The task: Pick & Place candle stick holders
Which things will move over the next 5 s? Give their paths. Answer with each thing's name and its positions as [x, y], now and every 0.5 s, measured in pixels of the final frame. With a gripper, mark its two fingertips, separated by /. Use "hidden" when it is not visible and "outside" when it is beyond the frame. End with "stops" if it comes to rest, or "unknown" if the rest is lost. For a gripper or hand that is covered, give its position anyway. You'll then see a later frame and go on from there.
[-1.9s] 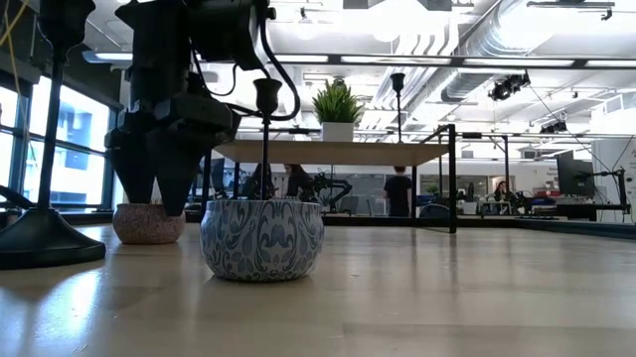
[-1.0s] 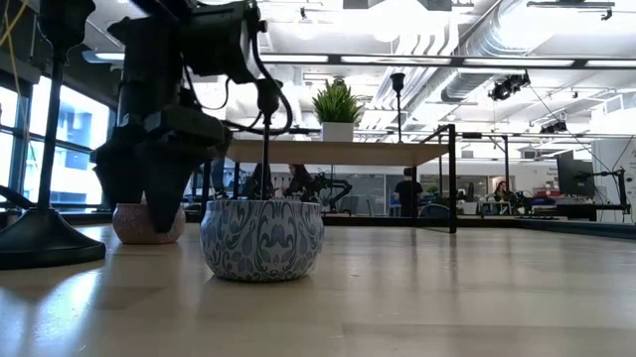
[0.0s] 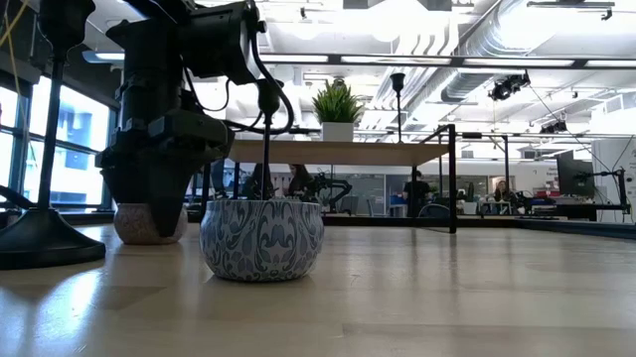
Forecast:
pink patterned candle tin: [150, 224] [149, 220] [150, 215] [157, 209] [159, 199] [161, 170] [148, 134] [178, 56] [219, 29] [249, 67] [260, 102]
robot's left gripper: [144, 237]/[168, 237] [140, 237]/[164, 237] [145, 228]/[168, 228] [148, 227]/[171, 227] [153, 210]/[174, 210] [149, 189]/[171, 185] [143, 153]/[164, 145] [181, 69]/[202, 56] [218, 37]/[236, 21] [247, 79]/[262, 63] [261, 109]/[274, 97]

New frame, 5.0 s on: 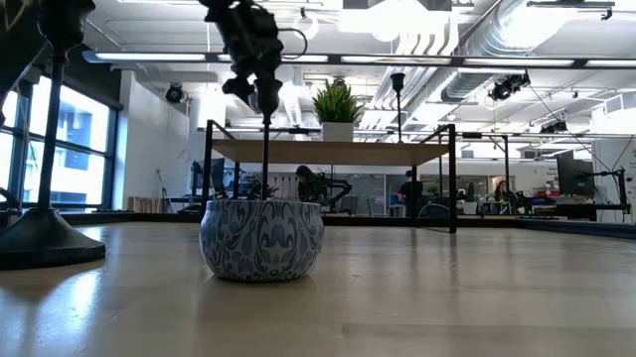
pink patterned candle tin: [260, 102] [255, 121] [253, 129] [251, 137] stops
robot's left gripper: [261, 109]/[274, 97] [253, 129]/[267, 119] [251, 141]/[264, 134] [246, 151]/[259, 144] [246, 152]/[262, 144] [249, 146]/[264, 140] [260, 122]/[276, 114] [253, 65]/[268, 45] outside outside outside

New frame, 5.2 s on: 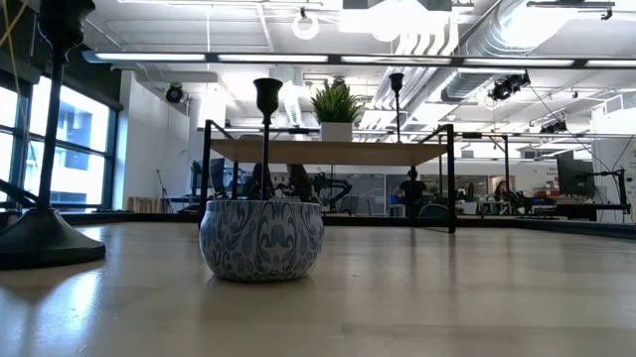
black candlestick holder: [50, 144] [50, 144] [50, 144] [50, 144] [50, 144] [51, 144] [53, 144] [97, 162] [186, 199] [242, 209] [236, 209]
robot's left gripper: outside outside outside outside outside [48, 101]/[37, 52] [119, 125]/[135, 106] [111, 144]/[119, 132] [104, 148]/[104, 148] [128, 94]/[128, 92] [158, 17]/[157, 13]

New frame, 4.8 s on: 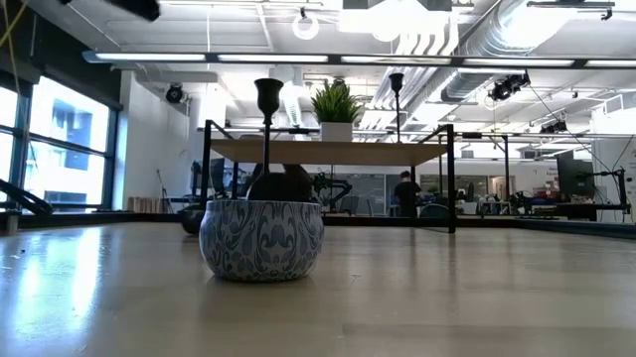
black candlestick holder: [246, 209] [221, 208] [185, 208] [166, 208] [214, 209] [234, 209] [237, 209] [215, 208] [176, 208] [172, 207] [215, 208]
robot's left gripper: [159, 18]/[158, 14] [136, 25]/[135, 22] [93, 50]/[64, 21] [91, 53]/[34, 19] [156, 54]/[96, 72] [207, 109]/[166, 117] [234, 122]/[219, 117] [265, 108]/[260, 92] [274, 107]/[273, 95] [279, 108]/[279, 100] [280, 117]/[280, 112]

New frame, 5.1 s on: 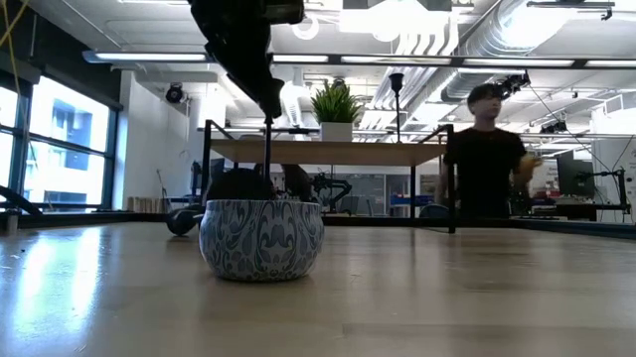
black candlestick holder: [225, 208] [244, 209] [220, 209] [171, 207] [161, 207] [214, 208] [242, 209] [244, 209] [214, 208] [167, 207] [174, 207]
black candlestick holder: [267, 161] [269, 160] [285, 96] [322, 19] [358, 0] [366, 0] [368, 0] [368, 0] [390, 0] hidden hidden
robot's left gripper: [281, 116]/[280, 113] [283, 113]/[283, 110] [277, 56]/[280, 49] outside outside outside outside outside outside outside outside

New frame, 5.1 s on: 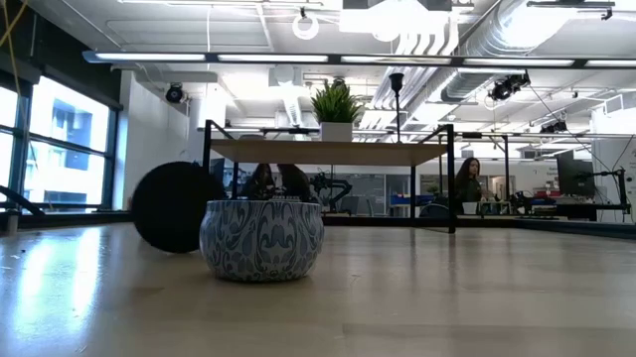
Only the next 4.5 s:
black candlestick holder: [179, 207] [229, 209] [244, 209] [236, 209] [205, 208] [170, 207] [181, 208] [224, 208] [242, 209] [236, 209]
black candlestick holder: hidden hidden [373, 17] [366, 46] [361, 84] [363, 104] [362, 110] [361, 111] [357, 112] [355, 113]
robot's right gripper: outside outside outside [362, 36]/[362, 36] [361, 79]/[362, 79] [356, 98]/[356, 98] [355, 100]/[355, 100] [354, 97]/[355, 97] [349, 105]/[350, 105] [345, 105]/[346, 105]

